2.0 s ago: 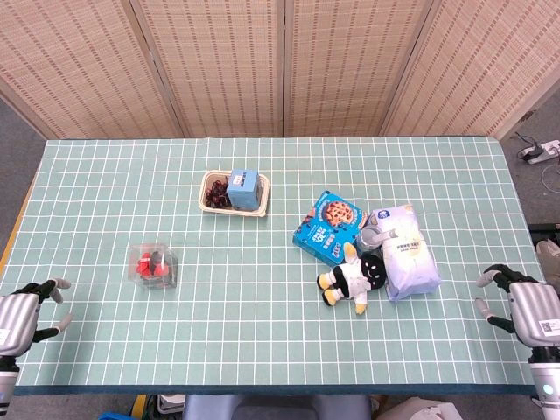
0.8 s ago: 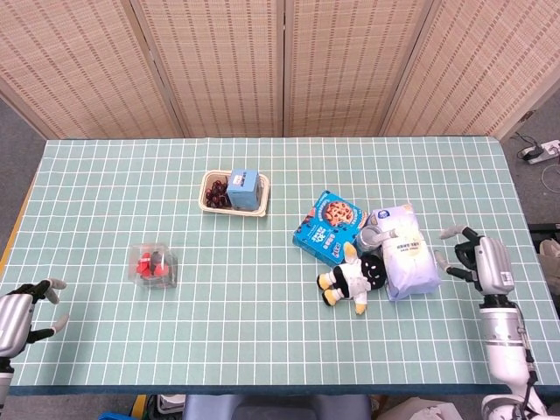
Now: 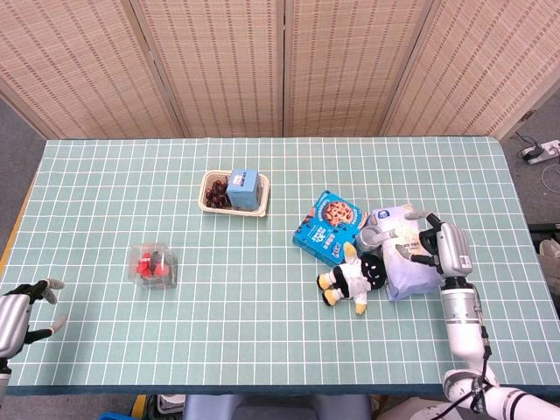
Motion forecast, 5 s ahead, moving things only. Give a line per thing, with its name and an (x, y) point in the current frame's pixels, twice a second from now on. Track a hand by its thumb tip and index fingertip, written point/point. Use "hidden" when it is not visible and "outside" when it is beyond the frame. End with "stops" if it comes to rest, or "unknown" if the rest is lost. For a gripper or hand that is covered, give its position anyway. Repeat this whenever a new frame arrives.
clear test tube with white cap: (386, 235) (386, 235) (388, 235) (391, 235) (391, 238) (387, 251) (370, 257) (355, 257) stops
right robot hand: (397, 246)/(406, 217) (384, 241)/(389, 215) (382, 237)/(383, 228) (386, 236)/(388, 228) (386, 238)/(388, 230) (380, 245)/(385, 240) (363, 249)/(369, 243) (352, 249)/(356, 244) stops

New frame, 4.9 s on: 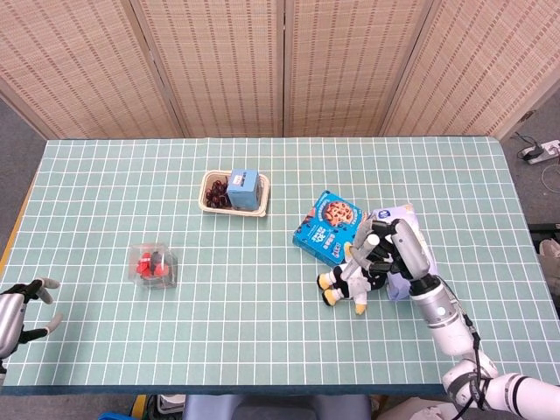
clear test tube with white cap: (359, 258) (354, 259) (358, 261) (353, 260) (357, 261) (364, 256) (376, 242) (389, 223) (387, 217) (381, 220) (377, 225)
right robot hand: (352, 249)/(356, 245) (346, 252)/(350, 248) (352, 251)/(356, 247) (347, 253)/(351, 249) (347, 254)/(352, 250) (355, 249)/(360, 245) (369, 235)/(374, 231) (381, 215)/(387, 211) (378, 208)/(384, 205) (372, 212)/(378, 209) (368, 218)/(374, 213)

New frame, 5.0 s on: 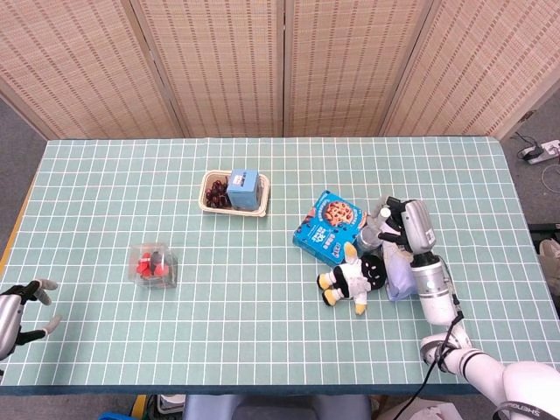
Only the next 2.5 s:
clear test tube with white cap: (377, 225) (377, 228) (378, 230) (383, 235) stops
right robot hand: (368, 218)/(374, 213) (368, 221)/(374, 218) (371, 224)/(375, 219) (372, 228)/(375, 220) (376, 233)/(380, 216) (405, 255)/(410, 232)

